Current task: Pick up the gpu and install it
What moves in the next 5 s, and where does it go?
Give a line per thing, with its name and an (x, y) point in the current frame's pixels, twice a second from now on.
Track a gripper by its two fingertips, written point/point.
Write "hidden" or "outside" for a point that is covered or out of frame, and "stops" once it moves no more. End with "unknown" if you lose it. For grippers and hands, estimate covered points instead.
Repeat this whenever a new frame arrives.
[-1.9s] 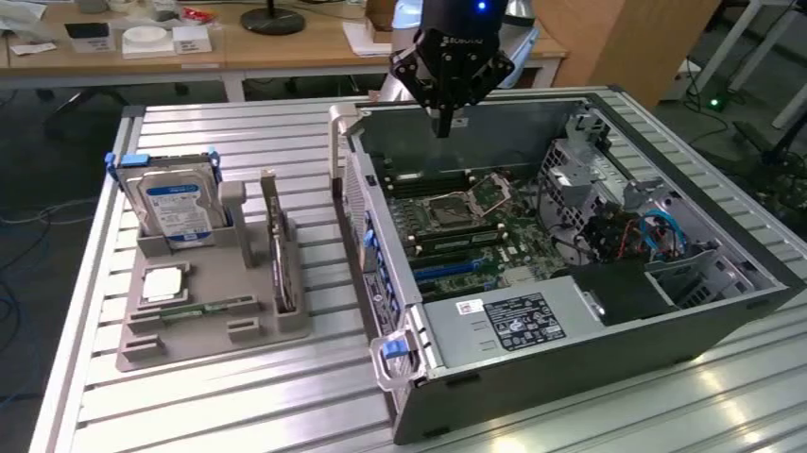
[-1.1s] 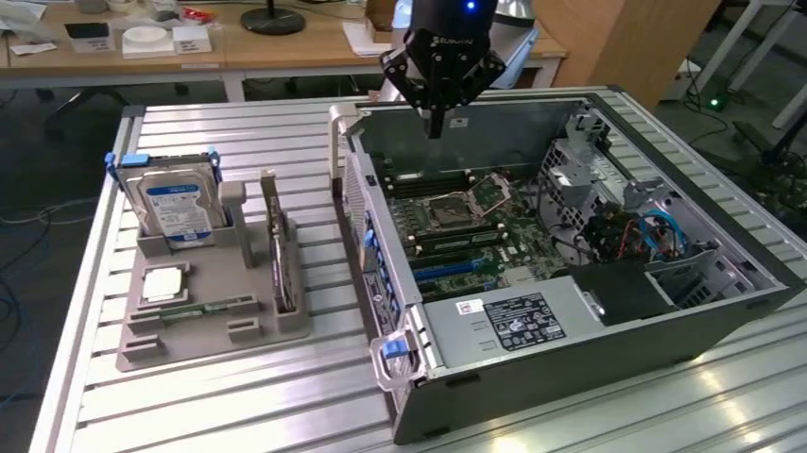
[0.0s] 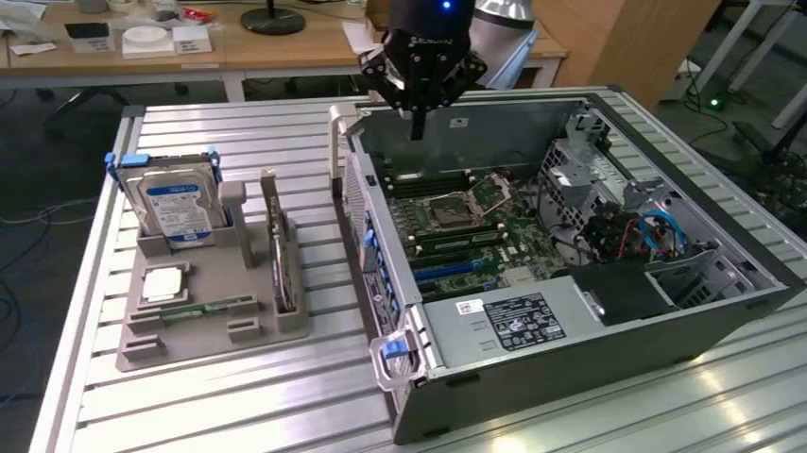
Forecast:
gripper: (412, 135)/(412, 135) (405, 136)/(405, 136) (399, 136)/(399, 137) (393, 137)/(393, 137) (386, 138)/(386, 138) (378, 138)/(377, 139) (369, 139)/(369, 139) (360, 140)/(360, 140) (350, 141)/(350, 141) (340, 142)/(339, 142) (328, 143)/(327, 143)

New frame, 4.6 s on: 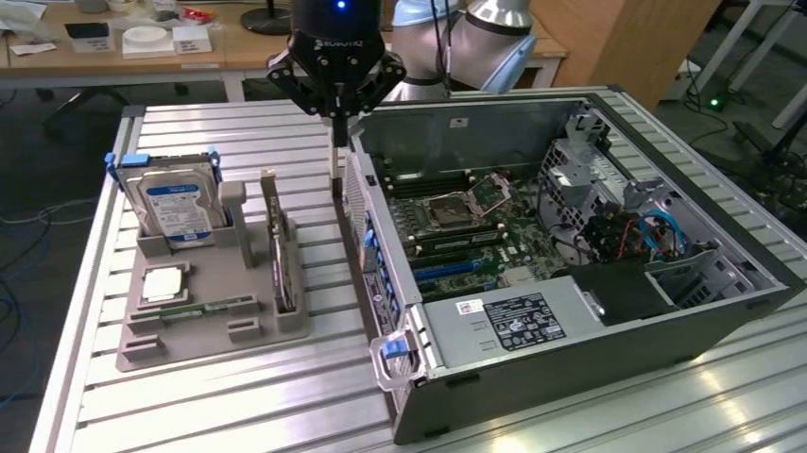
gripper: (337, 143)/(337, 143) (325, 144)/(325, 144) (313, 145)/(312, 145) (300, 146)/(299, 146) (286, 148)/(286, 148) (272, 149)/(272, 149) (259, 150)/(258, 150) (245, 152)/(244, 152) (236, 153)/(235, 153) stops

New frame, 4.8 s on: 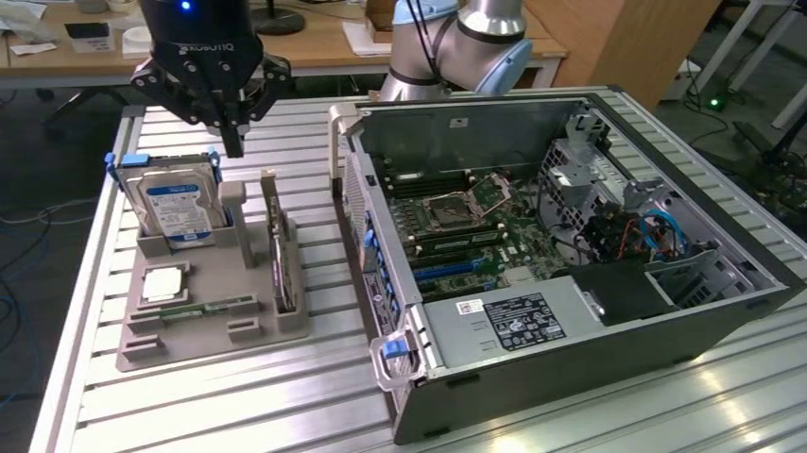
gripper: (236, 153)/(235, 153) (236, 153)/(235, 153) (243, 152)/(229, 153) (254, 151)/(217, 153) (260, 150)/(210, 153) (264, 155)/(208, 160) (267, 161)/(211, 167) (268, 164)/(214, 171) (269, 171)/(215, 177) (272, 179)/(219, 186) (280, 185)/(228, 191)

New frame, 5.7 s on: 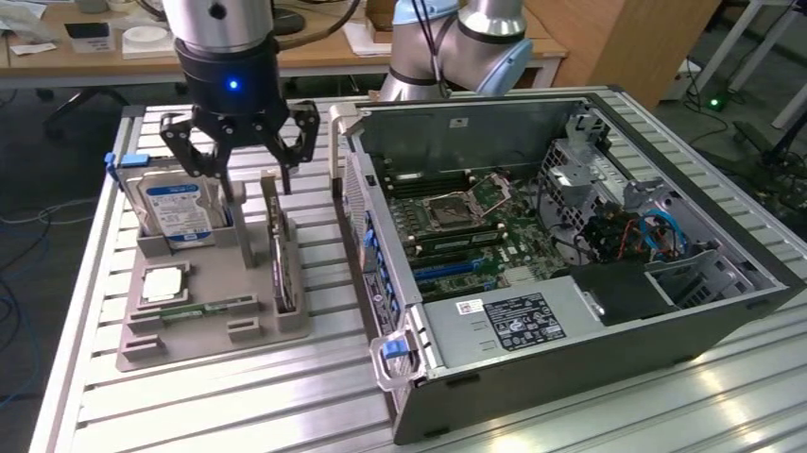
gripper: (284, 191)/(233, 198) (286, 198)/(235, 205) (287, 207)/(237, 214) (288, 213)/(239, 221) (290, 219)/(240, 227) (291, 224)/(242, 232) (293, 229)/(245, 237) (294, 234)/(247, 242) (296, 239)/(250, 247) (301, 243)/(255, 250) (302, 247)/(258, 255)

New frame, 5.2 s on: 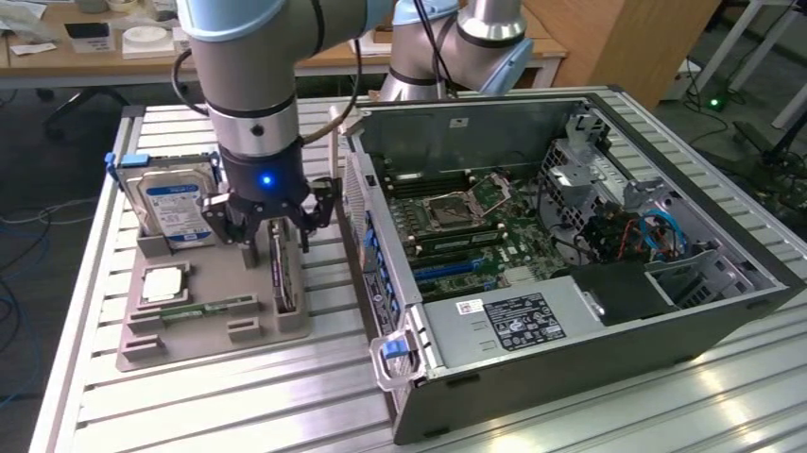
gripper: (303, 249)/(258, 257) (303, 254)/(259, 261) (303, 258)/(259, 266) (302, 260)/(259, 267) (302, 260)/(259, 267) (295, 262)/(267, 267) (293, 263)/(270, 267) stops

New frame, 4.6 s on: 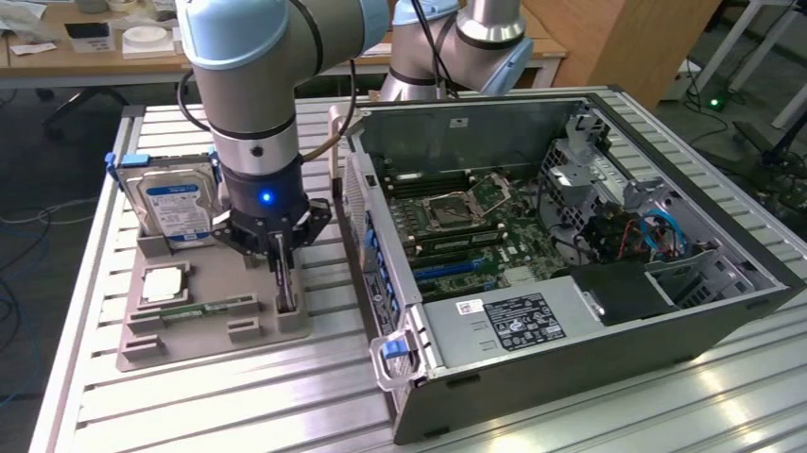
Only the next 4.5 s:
graphics card: (279, 248) (279, 248) (279, 248) (279, 247) (279, 247) (277, 237) (276, 226) (274, 213) (272, 198) (270, 183)
gripper: (288, 264)/(274, 266) (288, 264)/(274, 266) (288, 264)/(274, 266) (288, 264)/(274, 266) (287, 261)/(274, 263) (286, 250)/(272, 252) (284, 238)/(269, 240) (282, 225)/(267, 227) (280, 211)/(265, 214) (278, 197)/(262, 199)

